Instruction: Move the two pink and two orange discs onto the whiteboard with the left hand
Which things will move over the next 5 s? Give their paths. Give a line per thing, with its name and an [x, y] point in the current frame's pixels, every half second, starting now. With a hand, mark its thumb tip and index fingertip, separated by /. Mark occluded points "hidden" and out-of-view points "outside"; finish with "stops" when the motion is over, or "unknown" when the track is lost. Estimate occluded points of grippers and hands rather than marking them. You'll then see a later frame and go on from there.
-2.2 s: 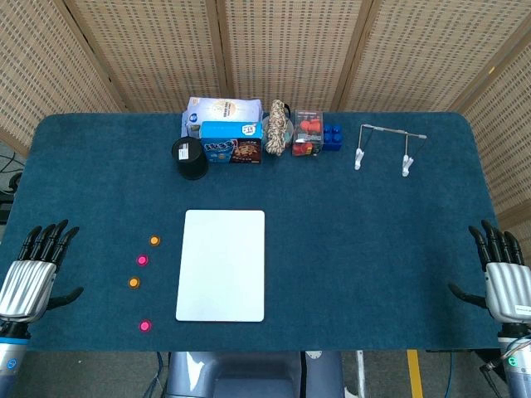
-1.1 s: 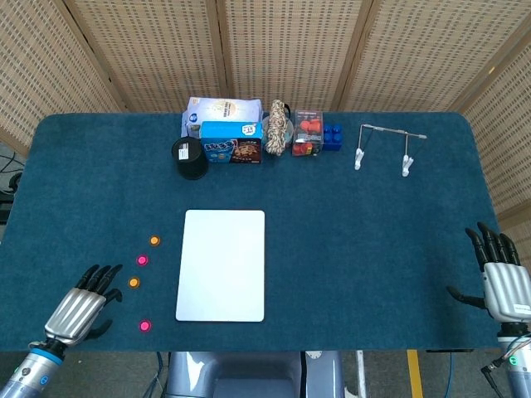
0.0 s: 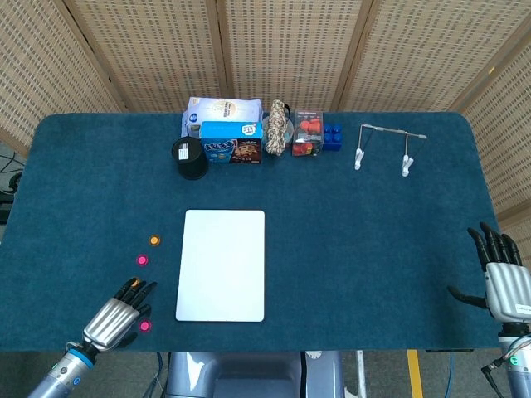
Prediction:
pink disc: [145, 326] [143, 326] [158, 307] [186, 289] [192, 289] [192, 289] [192, 289] [192, 289] [192, 289] hidden [192, 289]
orange disc: [134, 283] [134, 283] hidden [134, 283] hidden [134, 283] [134, 283] [135, 282] [165, 273] [207, 277] [223, 285]
left hand: [137, 334]/[148, 315] [139, 331]/[147, 319] [156, 314]/[162, 299] [178, 297]/[187, 277] [159, 295]/[175, 260] [135, 290]/[142, 269] [132, 290]/[136, 275] [133, 289]/[137, 275] [162, 281]/[167, 266] [203, 285]/[209, 270] [197, 275]/[207, 255]

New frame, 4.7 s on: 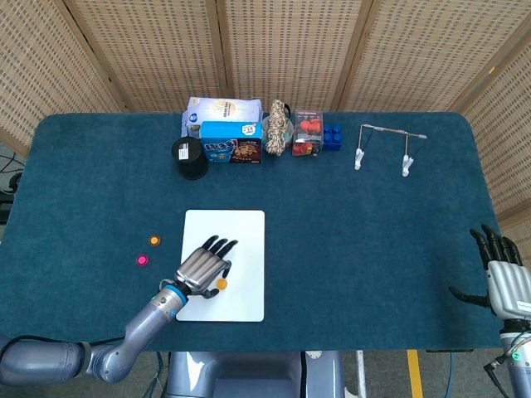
orange disc: [154, 240] hidden hidden [154, 240] [157, 240] [181, 240] [224, 260] stops
left hand: [218, 291]/[224, 277] [183, 264]/[195, 240] [162, 254]/[171, 233] [150, 249]/[157, 230] [154, 247]/[158, 235] [179, 248]/[183, 234] [221, 266]/[227, 253] [202, 259]/[217, 226] [149, 267]/[160, 241] [134, 271]/[142, 250] [139, 269]/[144, 256]

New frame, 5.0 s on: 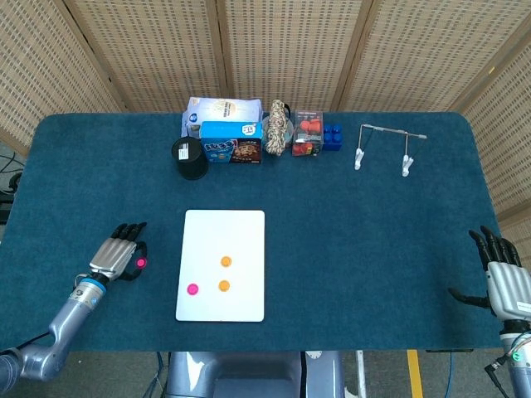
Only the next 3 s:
pink disc: [141, 263] [144, 259] [178, 256] [191, 263] stops
left hand: [139, 269]/[144, 256] [143, 266]/[148, 253] [176, 263]/[182, 250] [189, 270]/[195, 257] [192, 272]/[197, 259] [191, 271]/[198, 255] [191, 271]/[204, 240]

